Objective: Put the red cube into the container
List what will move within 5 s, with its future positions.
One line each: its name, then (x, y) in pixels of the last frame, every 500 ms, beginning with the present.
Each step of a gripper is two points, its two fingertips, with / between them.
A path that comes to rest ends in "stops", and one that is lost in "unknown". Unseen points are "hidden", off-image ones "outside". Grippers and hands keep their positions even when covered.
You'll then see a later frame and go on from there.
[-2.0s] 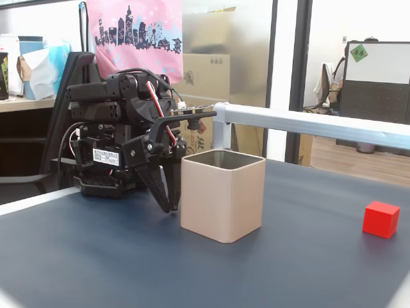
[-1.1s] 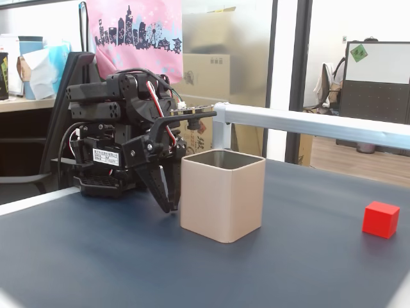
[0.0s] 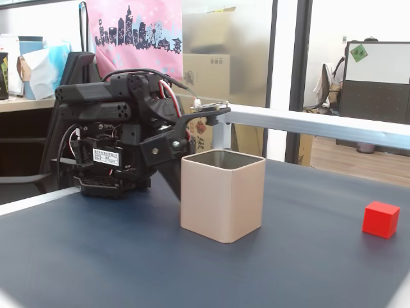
black robot gripper: (186, 207)/(192, 204) (210, 190)/(213, 187) (243, 150)/(246, 147) (288, 139)/(295, 135) (335, 157)/(349, 146) (362, 189)/(380, 168) (371, 209)/(389, 185) (369, 226)/(387, 200) (372, 232)/(387, 208) (376, 230)/(388, 209) (378, 229)/(387, 212)

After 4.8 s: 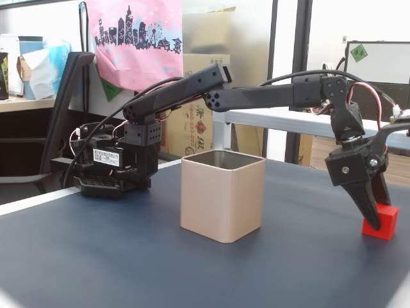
red cube: (380, 221) (379, 221) (368, 179) (331, 112) (291, 125) (251, 138) (227, 146) hidden hidden hidden hidden
black robot gripper: (377, 230)/(388, 212) (379, 227)/(386, 211) (368, 184)/(375, 170) (327, 115)/(337, 104) (286, 128)/(300, 117) (244, 141)/(263, 130) (220, 148)/(243, 135) (219, 146)/(249, 129) (219, 145)/(255, 123) (214, 142)/(245, 125) (201, 139)/(210, 138)

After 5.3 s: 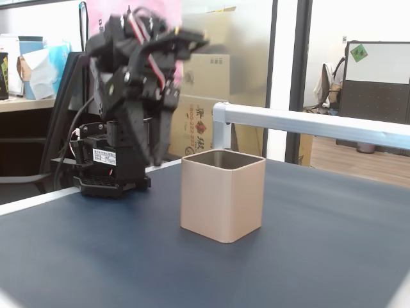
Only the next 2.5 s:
black robot gripper: (149, 165)/(158, 164) (157, 200)/(165, 198) (172, 211)/(179, 209) stops

